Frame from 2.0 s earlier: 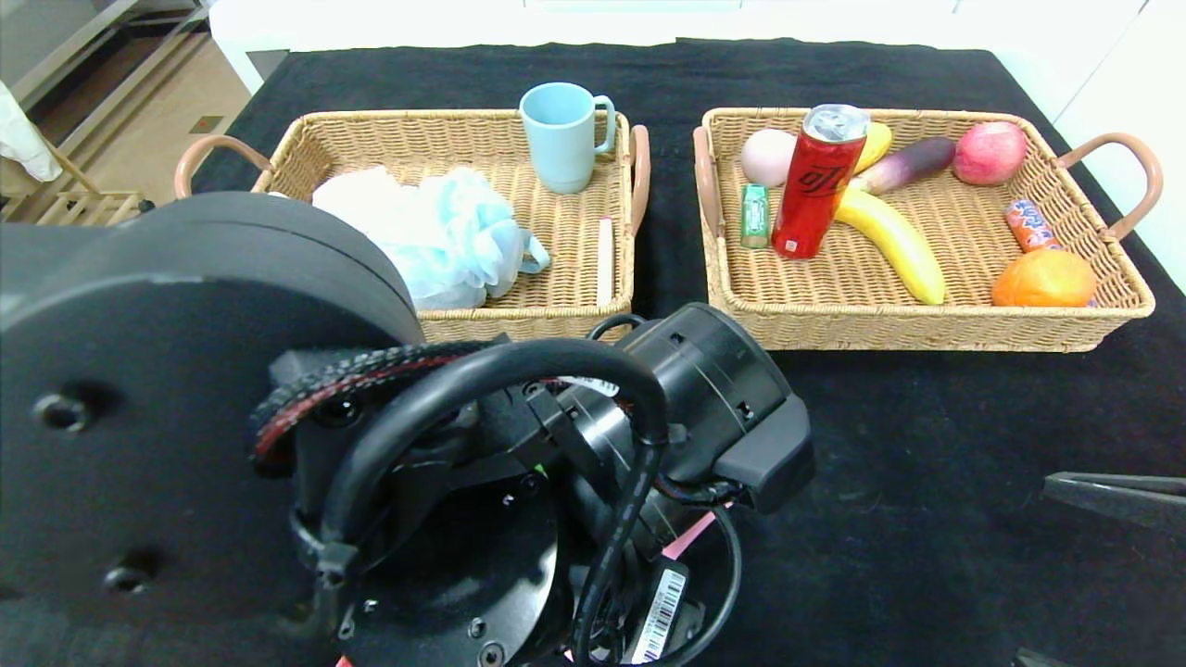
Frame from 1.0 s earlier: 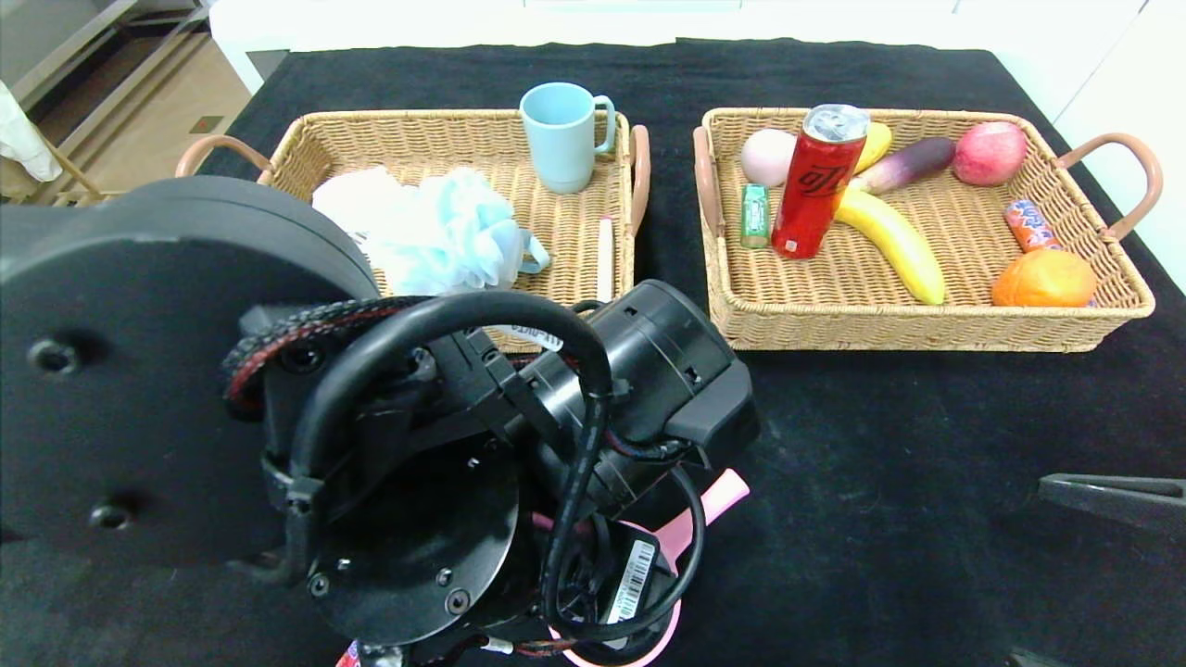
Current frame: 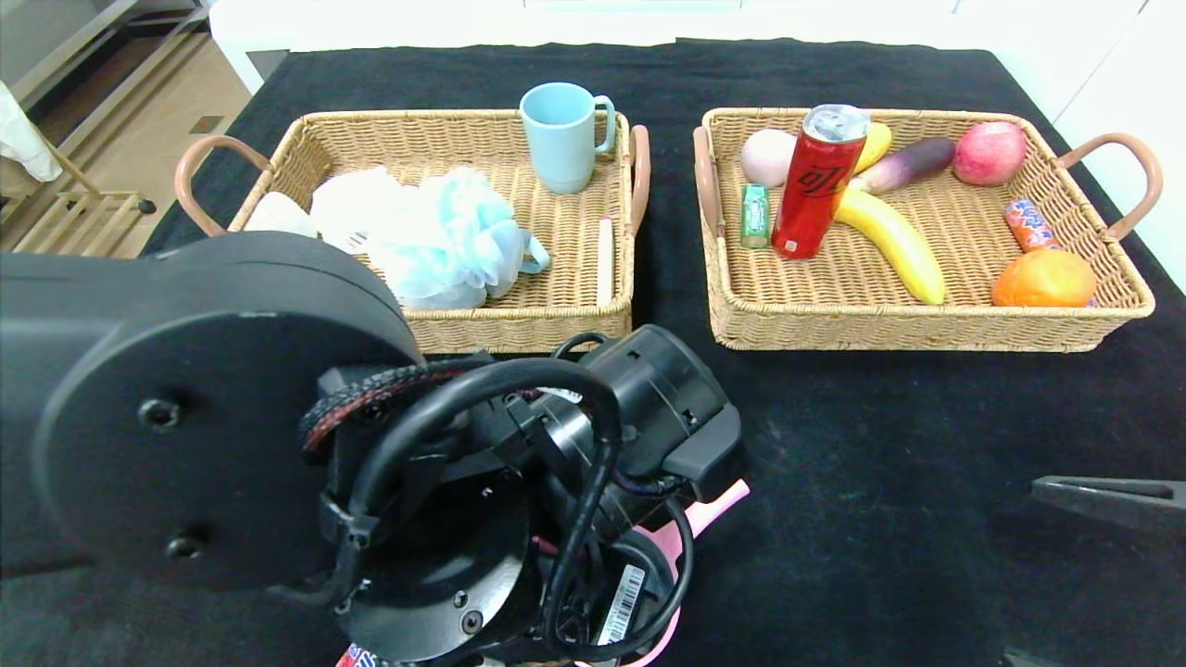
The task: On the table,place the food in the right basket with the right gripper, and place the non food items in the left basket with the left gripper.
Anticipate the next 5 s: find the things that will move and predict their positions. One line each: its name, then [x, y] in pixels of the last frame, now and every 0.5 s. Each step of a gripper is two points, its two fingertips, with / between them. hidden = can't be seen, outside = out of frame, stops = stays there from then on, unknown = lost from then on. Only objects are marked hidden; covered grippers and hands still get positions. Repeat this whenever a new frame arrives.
pink saucepan: [639, 582] [635, 586] [640, 590] [649, 593] [658, 597] [633, 571] [501, 471] [360, 290] [341, 251] [322, 212] [307, 183]
robot's left gripper: [515, 552]/[641, 605] [528, 564]/[629, 609] [572, 586]/[581, 590] [581, 577]/[589, 581] [575, 574]/[584, 578] [530, 555]/[540, 560] [413, 460]/[423, 461] [283, 309]/[293, 308] [215, 217]/[225, 215] [224, 195]/[232, 193] [256, 213]/[263, 212]
robot's right gripper: [1007, 641]/[1037, 484] [1007, 637]/[1039, 482] [1001, 634]/[1033, 483] [1000, 635]/[1033, 484] [1007, 633]/[1039, 480] [1004, 633]/[1036, 481] [991, 632]/[1025, 485] [993, 629]/[1027, 482] [995, 623]/[1031, 478] stops

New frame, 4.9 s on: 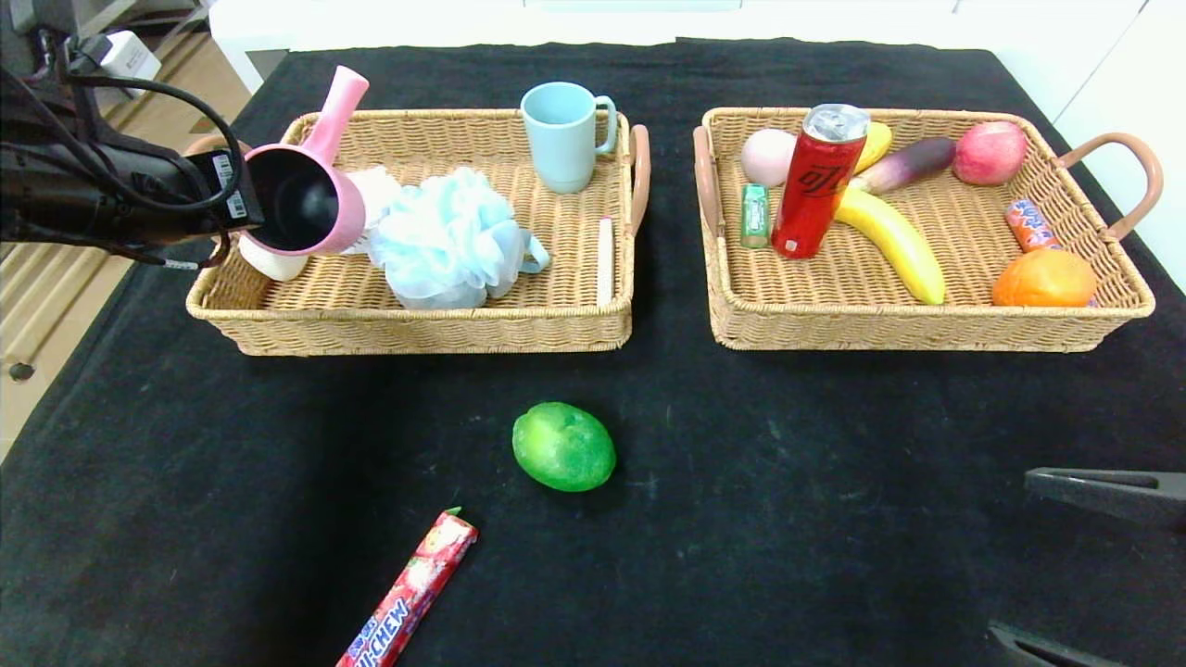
pink saucepan: [306, 178] [319, 220] [332, 261] stops
robot's left gripper: [254, 211]/[261, 210] [252, 226]/[280, 219] [235, 233]/[308, 217] [206, 244]/[301, 223] [224, 289]/[333, 271] [271, 352]/[387, 355] [320, 432]/[439, 464] [327, 517]/[442, 559] [332, 584]/[441, 638] [342, 594]/[448, 648] [375, 609]/[422, 633]

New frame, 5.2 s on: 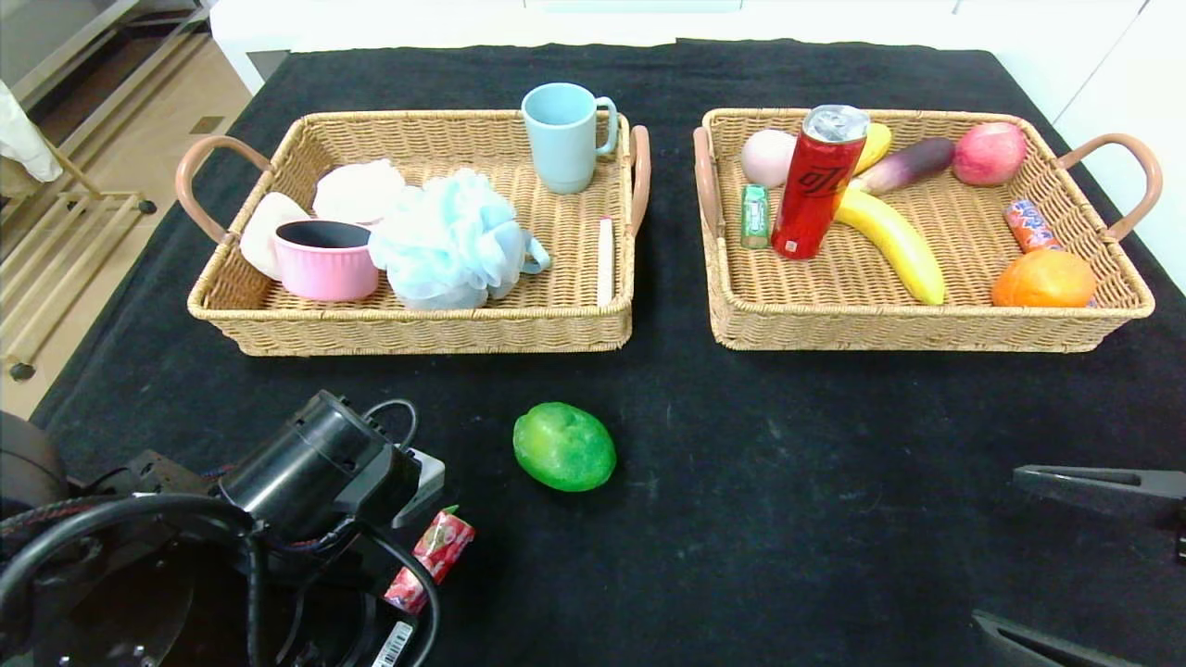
red Hi-Chew candy pack: [404, 598] [410, 588] [404, 580] [432, 547] [570, 465] [698, 472] [764, 487] hidden hidden hidden [815, 478]
robot's left gripper: [389, 616]/[408, 625] [401, 604]/[420, 613] [388, 600]/[408, 610] [414, 562]/[433, 572] [560, 470]/[581, 479] [700, 478]/[723, 490] [773, 501]/[796, 514] [815, 481]/[837, 493] [810, 476]/[854, 502] [784, 462]/[876, 514] [715, 413]/[830, 471]
robot's right gripper: [978, 607]/[1019, 474] [976, 609]/[1017, 476] [978, 610]/[1018, 476] [983, 586]/[1027, 457] [1008, 535]/[1056, 419] [1084, 461]/[1141, 361] [1167, 437]/outside outside stops

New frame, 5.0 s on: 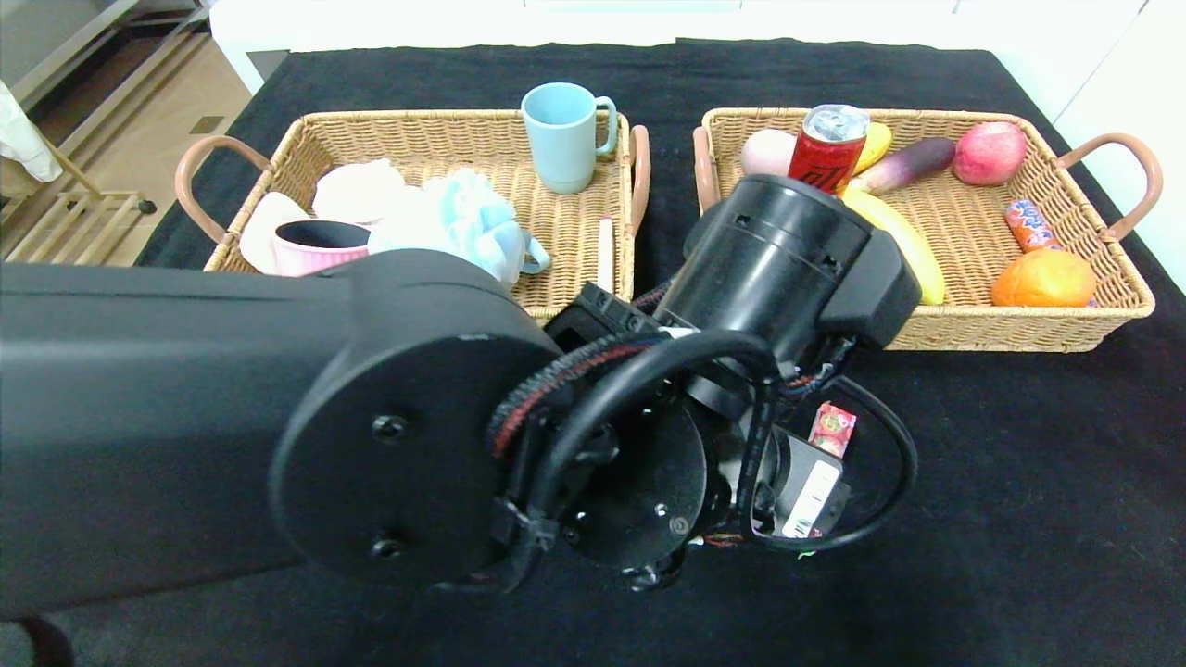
green lime: hidden [563, 446] [563, 446] [563, 446] [563, 446] [563, 446] [563, 446] [564, 446] [570, 445] [568, 439] [604, 394]
robot's left gripper: [715, 413]/[830, 471] [581, 345]/[704, 377] [496, 375]/[617, 393] [493, 413]/[609, 439] [503, 422]/[616, 454] [509, 425]/[619, 456] [523, 431]/[630, 461] [527, 434]/[632, 464] [543, 440]/[622, 463] [542, 442]/[621, 465] [565, 414]/[653, 446]
robot's right gripper: outside [1158, 421]/outside [1125, 430]/outside [1116, 434]/[1182, 346] stops

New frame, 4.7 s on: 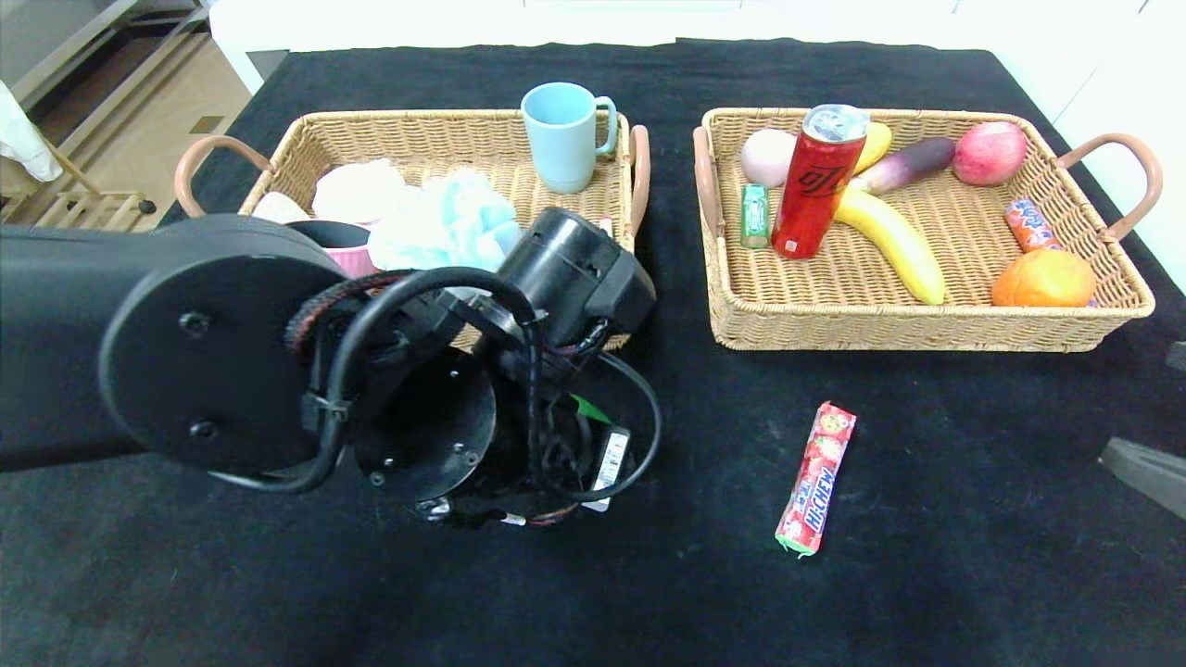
green lime: [567, 435] [635, 357] [703, 291] [766, 254] [795, 237] [798, 234] [789, 233] [793, 242] [853, 280] [865, 282] [865, 283]
robot's left gripper: [542, 435]/[624, 460] [608, 365]/[700, 396] [673, 285]/[768, 319] [728, 238]/[818, 278] [757, 217]/[841, 259] [764, 202]/[845, 245] [751, 200]/[827, 243] [739, 192]/[829, 243] [735, 189]/[832, 244] [729, 182]/[834, 242] [695, 267]/[801, 354]
robot's right gripper: [1114, 442]/[1178, 351] [1122, 444]/[1184, 350] [1139, 444]/outside [1180, 446]/outside outside outside outside outside outside outside outside

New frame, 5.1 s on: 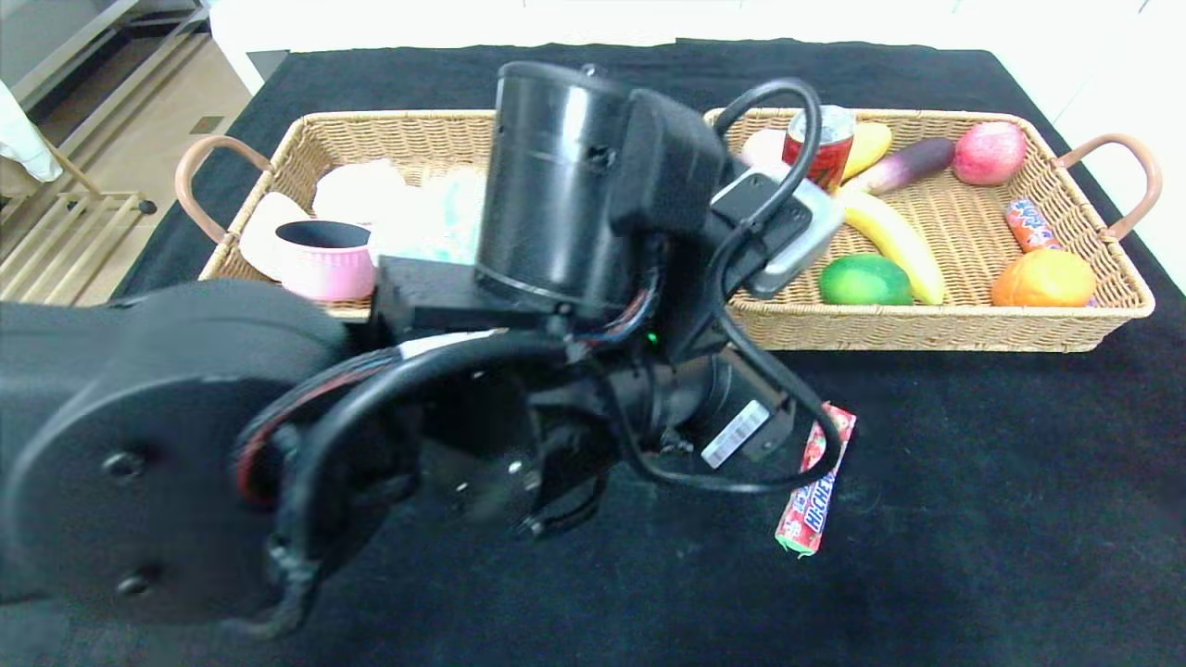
robot's left gripper: [685, 287]/[790, 379] [539, 421]/[622, 562] [431, 418]/[512, 546] [427, 426]/[503, 554] [410, 415]/[488, 541] [399, 411]/[478, 542] [396, 412]/[475, 546] [394, 413]/[473, 548] stops
robot's right gripper: outside [1107, 478]/[1166, 373] [1024, 490]/[1081, 396] [945, 418]/[1040, 381] [845, 398]/[969, 410] [769, 435]/[890, 468] [762, 451]/[877, 486] [769, 463]/[863, 492] [801, 479]/[821, 485] stops

